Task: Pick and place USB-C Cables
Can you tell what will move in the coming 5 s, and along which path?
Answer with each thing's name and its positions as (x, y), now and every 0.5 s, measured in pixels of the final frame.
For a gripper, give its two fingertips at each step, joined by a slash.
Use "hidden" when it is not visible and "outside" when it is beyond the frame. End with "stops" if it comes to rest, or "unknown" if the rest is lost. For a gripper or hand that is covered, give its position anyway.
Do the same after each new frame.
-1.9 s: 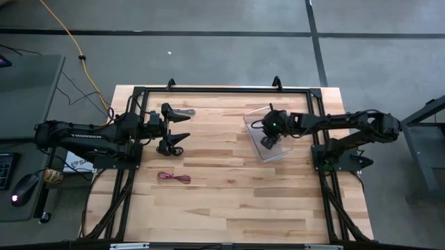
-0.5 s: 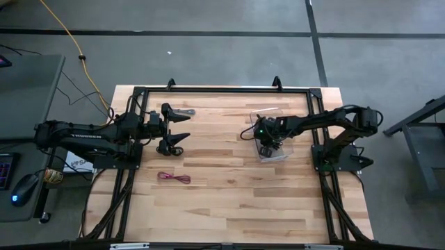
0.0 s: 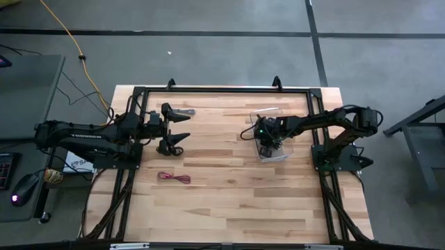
robot's left gripper: (190, 118)/(190, 133) (190, 118)/(190, 133) (190, 118)/(190, 133) (190, 119)/(190, 134) (190, 117)/(191, 132) (190, 116)/(191, 130) (181, 103)/(191, 110) (181, 103)/(189, 110) (179, 106)/(185, 114) stops
robot's right gripper: (261, 143)/(262, 140) (262, 141)/(263, 135) (262, 135)/(264, 129) (255, 126)/(256, 119) stops

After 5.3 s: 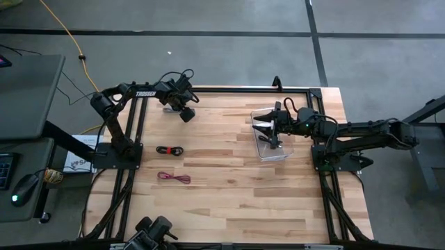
gray coiled cable: (179, 110) (184, 110) (207, 102) (207, 119) (206, 120) (206, 120) (214, 128) (223, 134) (227, 137) (234, 138) (239, 140)
robot's left gripper: (181, 107)/(186, 114) (189, 107)/(189, 107) (211, 99)/(211, 99) (209, 116)/(209, 116) (208, 117)/(208, 117) (208, 117)/(208, 117) (213, 122)/(213, 122) (230, 133)/(230, 133) (230, 134)/(230, 134) (236, 138)/(236, 138) (241, 140)/(241, 140)
robot's right gripper: (252, 126)/(253, 119) (252, 126)/(253, 119) (252, 127)/(253, 120) (252, 127)/(253, 120) (252, 127)/(253, 120) (252, 127)/(253, 120) (243, 127)/(244, 121) (229, 142)/(227, 135) (227, 143)/(227, 136) (228, 148)/(226, 140) (228, 149)/(227, 141)

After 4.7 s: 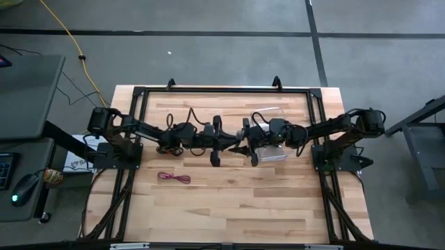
gray coiled cable: (238, 140) (239, 140) (239, 140) (240, 140) (252, 132) (258, 127) (263, 122) (263, 122) (263, 122) (263, 123) (263, 127)
robot's left gripper: (241, 140)/(241, 140) (241, 140)/(241, 140) (241, 140)/(241, 140) (238, 134)/(238, 141) (209, 124)/(209, 135) (194, 119)/(194, 131) stops
robot's right gripper: (228, 149)/(227, 142) (228, 149)/(227, 141) (227, 146)/(227, 145) (227, 146)/(227, 145) (239, 135)/(239, 135) (252, 122)/(252, 122) (253, 121)/(253, 121) (253, 121)/(253, 121) (253, 121)/(253, 121) (253, 121)/(253, 121) (263, 117)/(263, 117)

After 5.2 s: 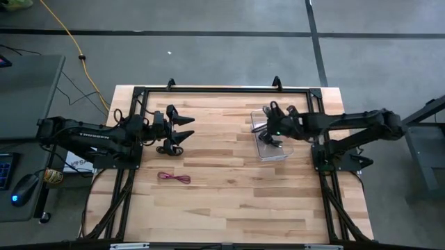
gray coiled cable: (264, 129) (265, 135) (264, 137) stops
robot's right gripper: (269, 121)/(269, 121) (268, 131)/(268, 131) (268, 138)/(268, 138) (268, 139)/(268, 138) (267, 139)/(268, 138) (266, 139)/(270, 136) (265, 133)/(269, 127) (267, 126)/(269, 118) (263, 132)/(264, 122) (265, 128)/(265, 119) (265, 128)/(265, 119)

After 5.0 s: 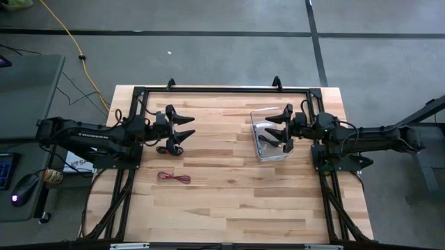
black cable with red strap: (170, 151) (170, 151) (170, 151) (170, 151) (170, 151) hidden hidden hidden hidden (183, 148) (187, 145)
robot's left gripper: (195, 120)/(196, 130) (194, 126)/(195, 136) (193, 134)/(193, 144) (169, 149)/(170, 158) (169, 150)/(171, 158) (167, 147)/(171, 155) (167, 151)/(170, 160) (168, 155)/(169, 159) (173, 156)/(174, 156) (175, 156)/(175, 156) (206, 134)/(206, 135)

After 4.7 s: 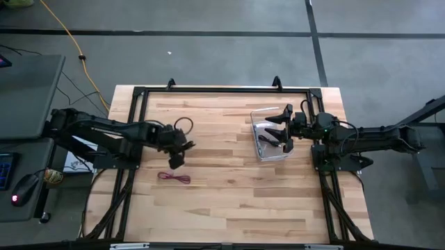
black cable with red strap: (183, 148) (190, 143) (198, 138) (202, 135) (204, 135) (222, 141) (225, 144) (225, 146) stops
robot's left gripper: (183, 151)/(183, 151) (206, 132)/(206, 133) (208, 137)/(208, 137) (208, 136)/(208, 136) (209, 135)/(209, 136) (226, 143)/(226, 143) (231, 147)/(231, 147) (230, 147)/(230, 148) (230, 148)/(230, 149) (230, 148)/(230, 150) (230, 147)/(228, 155)
robot's right gripper: (265, 128)/(265, 119) (265, 128)/(265, 119) (265, 127)/(265, 118) (265, 126)/(265, 118) (257, 131)/(258, 123) (243, 147)/(242, 139) (229, 156)/(228, 146) (223, 165)/(220, 151) (222, 163)/(220, 152) (221, 156)/(221, 154) (222, 157)/(222, 156)

